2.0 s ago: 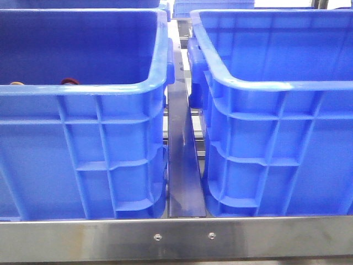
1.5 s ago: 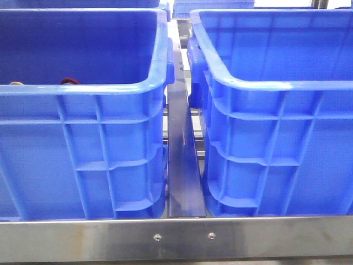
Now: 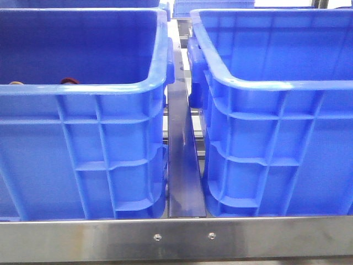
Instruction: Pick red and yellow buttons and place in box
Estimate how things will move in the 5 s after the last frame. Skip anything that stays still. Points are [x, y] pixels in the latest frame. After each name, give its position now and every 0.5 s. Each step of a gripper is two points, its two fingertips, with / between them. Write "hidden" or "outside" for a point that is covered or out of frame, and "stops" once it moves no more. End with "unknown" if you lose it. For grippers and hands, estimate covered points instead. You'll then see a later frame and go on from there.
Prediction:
yellow push button: [14, 94] hidden hidden hidden [11, 80] [12, 26] [46, 7] [91, 8] [137, 13] [183, 17] [192, 18]
left gripper: outside outside [0, 105]/[17, 105] [0, 104]/[13, 103] [0, 94]/[11, 92] [0, 44]/[18, 34] [34, 21]/[56, 10] [75, 21]/[103, 11] [116, 24]/[150, 17] [156, 28]/[197, 23] [164, 29]/[206, 24]

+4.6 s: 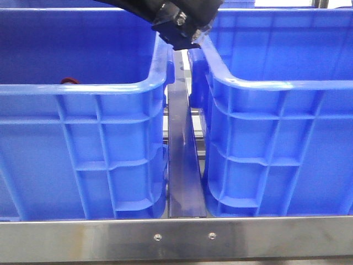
yellow push button: [192, 18] [192, 18] [192, 18] [192, 18] [192, 18] [194, 19] [238, 19] [311, 20] [292, 66] [283, 83] [286, 83]
left gripper: [164, 29]/[206, 24] [164, 29]/[206, 24] [164, 29]/[206, 24] [164, 29]/[206, 24] [164, 30]/[206, 25] [163, 33]/[217, 22] [163, 35]/[224, 20] [164, 35]/[226, 18] stops
right gripper: outside outside outside [222, 13]/[221, 0] [219, 3]/[210, 0] [218, 0]/[207, 0] [250, 0]/[251, 0] [304, 0]/[324, 0] [277, 52]/[299, 49] [268, 70]/[291, 66] [267, 64]/[295, 62]

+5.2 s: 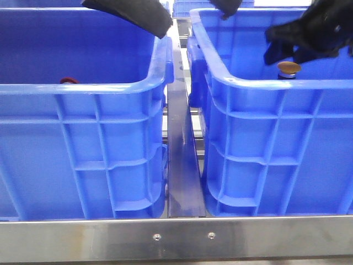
red push button: [68, 92] [68, 92] [68, 92] [68, 92] [68, 92] [68, 92] [68, 92] [68, 92] [66, 43] [140, 11] [173, 8]
left gripper: [164, 35]/[226, 18] [122, 29]/[185, 6] [1, 31]/[60, 28] [16, 68]/[69, 66] [29, 97]/[77, 97] [33, 98]/[79, 97] [40, 102]/[78, 99] [50, 108]/[72, 105] [50, 65]/[73, 60] [125, 32]/[152, 24] [158, 28]/[188, 20]
right gripper: [266, 62]/[297, 60] [296, 33]/[332, 32] [313, 9]/[352, 8] [312, 10]/[350, 9] [310, 11]/[348, 11] [308, 18]/[346, 18] [307, 23]/[344, 22] [307, 23]/[344, 22] [307, 23]/[344, 22] [305, 23]/[342, 23] outside

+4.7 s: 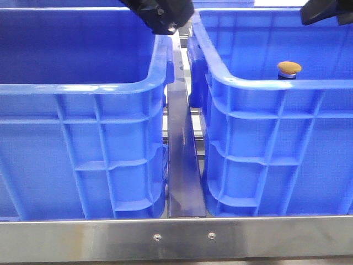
red push button: [173, 8] [174, 7] [174, 7] [174, 7] hidden hidden [333, 35] [351, 66] [347, 82] [346, 83] [344, 84]
left gripper: [157, 29]/[186, 20] [159, 28]/[188, 20] [159, 28]/[189, 19] [159, 27]/[189, 19] [151, 25]/[195, 21] [143, 23]/[201, 23] [144, 23]/[202, 23] [147, 24]/[206, 21] stops
right gripper: [303, 23]/[340, 23] outside [226, 0]/[226, 0] [202, 0]/[193, 0] [216, 0]/[208, 0] [255, 1]/[255, 1] [331, 12]/[348, 11] [349, 39]/[352, 39] [339, 69]/[352, 69] [333, 70]/[352, 70] [326, 72]/[352, 70]

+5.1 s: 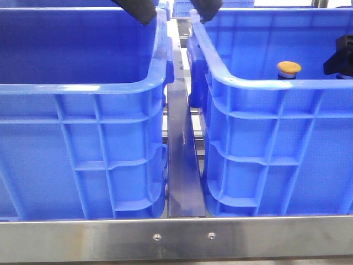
left gripper: [147, 24]/[207, 21] [143, 22]/[197, 17] [114, 18]/[161, 7] outside outside outside outside outside outside outside outside

